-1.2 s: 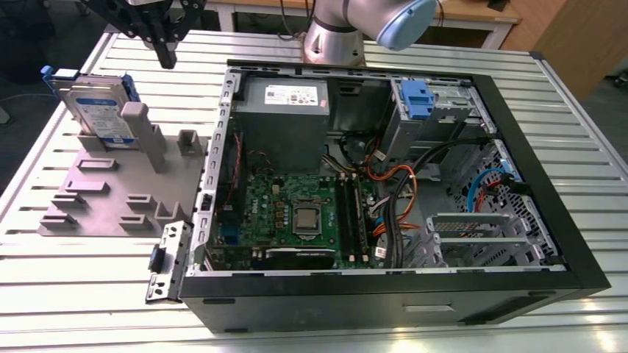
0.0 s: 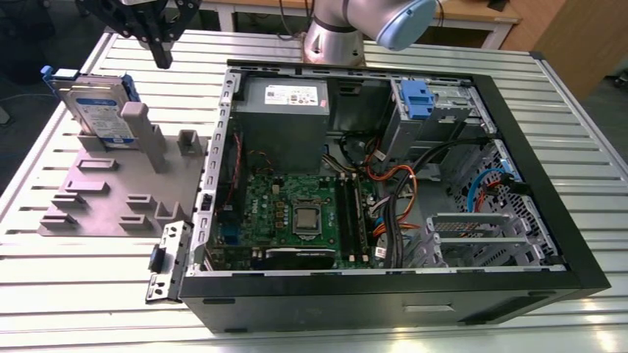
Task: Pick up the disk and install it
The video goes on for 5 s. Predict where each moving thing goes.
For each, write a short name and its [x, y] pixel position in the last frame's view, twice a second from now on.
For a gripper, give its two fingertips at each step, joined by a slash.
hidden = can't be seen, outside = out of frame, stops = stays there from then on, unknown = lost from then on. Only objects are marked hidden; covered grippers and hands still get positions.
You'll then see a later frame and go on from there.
gripper: [168, 64]/[168, 64] [168, 64]/[168, 64] [168, 64]/[167, 64] [162, 64]/[161, 64] [158, 62]/[157, 62] [149, 61]/[149, 61] [143, 61]/[143, 61] [140, 61]/[139, 61] stops

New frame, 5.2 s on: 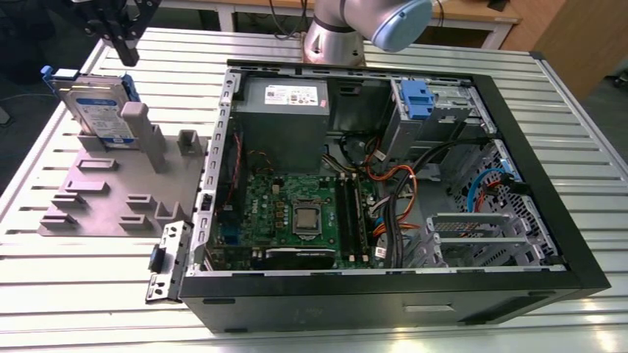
gripper: [135, 62]/[134, 62] [132, 62]/[131, 62] [129, 61]/[128, 61] [125, 61]/[125, 61] [125, 60]/[124, 60] [124, 60]/[124, 60] [124, 60]/[123, 60] [121, 60]/[120, 60] [117, 60]/[117, 60] stops

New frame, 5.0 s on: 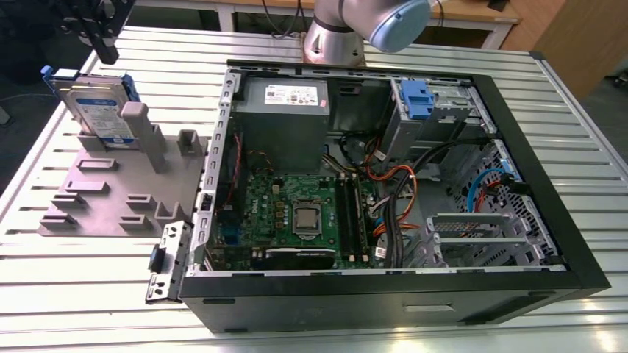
gripper: [114, 59]/[114, 59] [114, 59]/[114, 59] [111, 59]/[110, 59] [106, 59]/[105, 59] [100, 55]/[100, 55] [85, 54]/[85, 54] [77, 55]/[76, 55] stops

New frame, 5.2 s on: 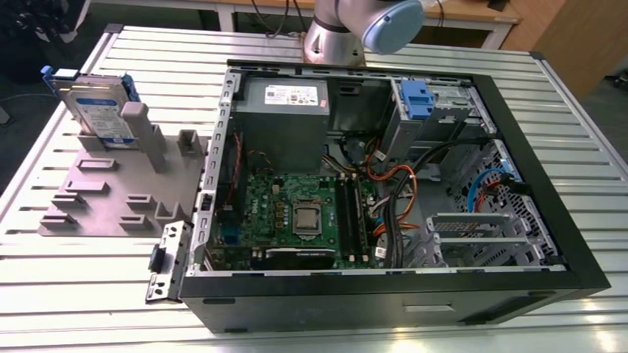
gripper: [74, 56]/[73, 56] [65, 55]/[64, 55] [59, 56]/[58, 56] stops

